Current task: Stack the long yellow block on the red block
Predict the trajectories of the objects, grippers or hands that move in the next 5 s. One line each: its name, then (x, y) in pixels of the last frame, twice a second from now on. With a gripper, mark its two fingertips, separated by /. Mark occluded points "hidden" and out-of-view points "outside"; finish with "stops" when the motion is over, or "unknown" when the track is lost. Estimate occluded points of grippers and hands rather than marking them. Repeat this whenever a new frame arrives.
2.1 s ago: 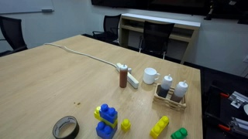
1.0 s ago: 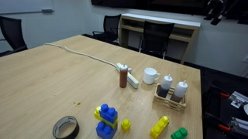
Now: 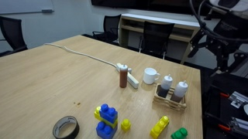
black robot gripper: (189, 57)/(211, 76) (190, 70)/(212, 92) (191, 83)/(214, 107) (189, 92)/(211, 117) (187, 100)/(208, 126) (179, 108)/(200, 134) (166, 118)/(185, 137) (155, 119)/(173, 137) (154, 120)/(170, 134) (153, 121)/(167, 132) (153, 121)/(161, 127)

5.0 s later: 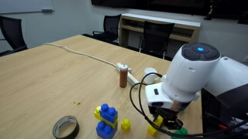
long yellow block: (156, 125) (161, 121) (178, 129) (190, 136) hidden hidden hidden hidden hidden hidden hidden
black robot gripper: (153, 121)/(161, 127) (158, 117)/(166, 124) (174, 126)/(183, 133) (185, 132)/(195, 137) outside outside outside outside outside outside outside

